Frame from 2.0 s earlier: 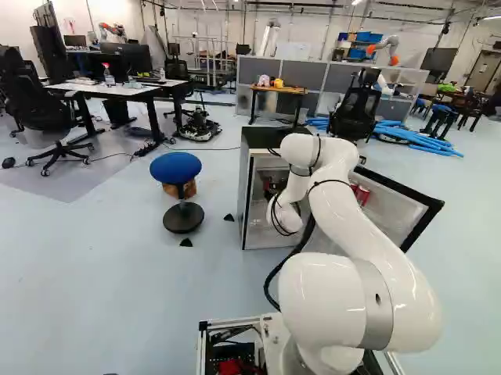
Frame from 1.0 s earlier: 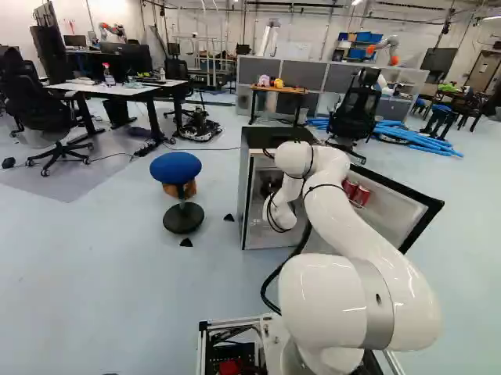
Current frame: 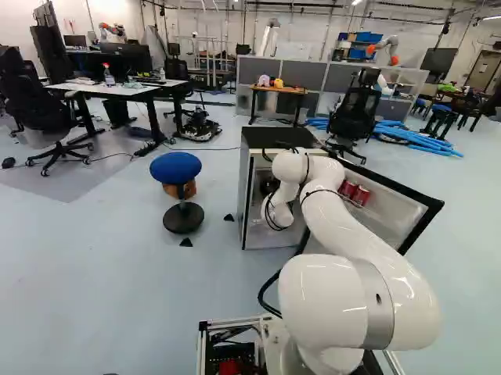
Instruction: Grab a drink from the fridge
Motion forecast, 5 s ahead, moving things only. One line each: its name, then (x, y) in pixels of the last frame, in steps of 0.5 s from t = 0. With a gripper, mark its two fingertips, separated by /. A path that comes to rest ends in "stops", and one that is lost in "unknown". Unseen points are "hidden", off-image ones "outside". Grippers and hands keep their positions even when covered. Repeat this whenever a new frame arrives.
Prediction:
red soda can: (268, 186) (268, 186) (268, 186) (268, 186) (269, 185) (271, 185) (274, 186) (276, 188) (278, 190) (281, 191) (283, 190)
robot's right gripper: (261, 182)/(273, 181) (261, 181)/(272, 180) (263, 180)/(270, 180) (263, 182)/(270, 181) (264, 182)/(272, 182) (267, 182)/(274, 182) (269, 182)/(277, 182) (271, 185)/(279, 185) (272, 190)/(281, 190) (274, 191)/(284, 191) (277, 190)/(287, 190)

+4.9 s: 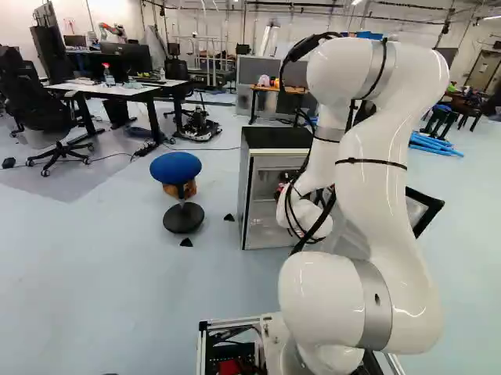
red soda can: (283, 191) (285, 188) (287, 185) (288, 182) (289, 179) (290, 176) (291, 173) (292, 167) (292, 161) (293, 154) (291, 145)
robot's right gripper: (276, 191)/(286, 191) (278, 185)/(288, 185) (279, 180)/(289, 180) (280, 177)/(290, 177) (281, 174)/(292, 174) (282, 170)/(293, 170) (283, 166)/(294, 166) (285, 162)/(296, 162) (287, 157)/(298, 158) (287, 150)/(298, 150) (284, 139)/(295, 139)

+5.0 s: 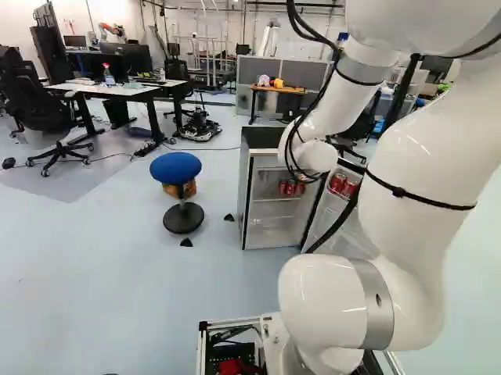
red soda can: (291, 145) (287, 136) (280, 130) (277, 128) (274, 126) (272, 126) stops
robot's right gripper: (284, 139)/(295, 139) (279, 129)/(289, 129) (273, 125)/(283, 125) (270, 125)/(279, 126) (269, 127)/(277, 127) (267, 124)/(275, 124) stops

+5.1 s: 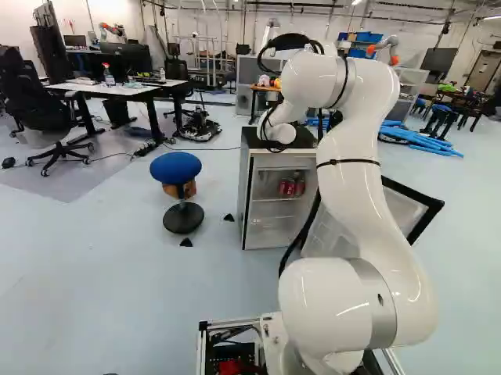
robot's right gripper: (265, 124)/(273, 124) (265, 125)/(273, 125) (260, 125)/(279, 125) (258, 127)/(281, 128) (261, 127)/(286, 128) (270, 126)/(296, 128) (279, 129)/(307, 131) (290, 133)/(319, 135) (302, 136)/(333, 138) (314, 141)/(346, 145) (327, 146)/(360, 151)

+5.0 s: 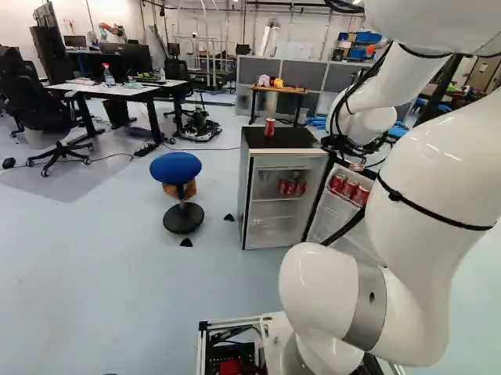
robot's right gripper: (327, 146)/(360, 151) (338, 152)/(373, 158) (348, 157)/(383, 164) (357, 154)/(392, 163) (365, 151)/(400, 161) (369, 153)/(403, 165) (371, 156)/(402, 170) (370, 161)/(401, 176) (370, 165)/(400, 181) (368, 168)/(398, 184) (365, 173)/(395, 189)

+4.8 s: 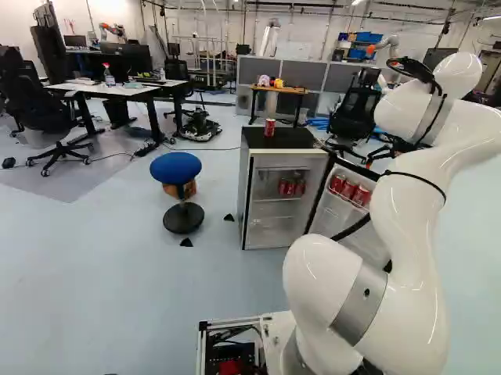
black mini fridge door: (364, 226) (351, 228) (338, 230) (319, 230) (300, 225) (291, 218) (287, 213) (286, 209) stops
robot's right gripper: (367, 171)/(396, 186) (363, 175)/(393, 192) (360, 177)/(392, 195) (358, 182)/(391, 200) (361, 193)/(399, 209) (362, 201)/(403, 213) (360, 203)/(400, 212) (356, 200)/(394, 209) (351, 194)/(388, 202) (346, 189)/(382, 196) (338, 184)/(374, 190)

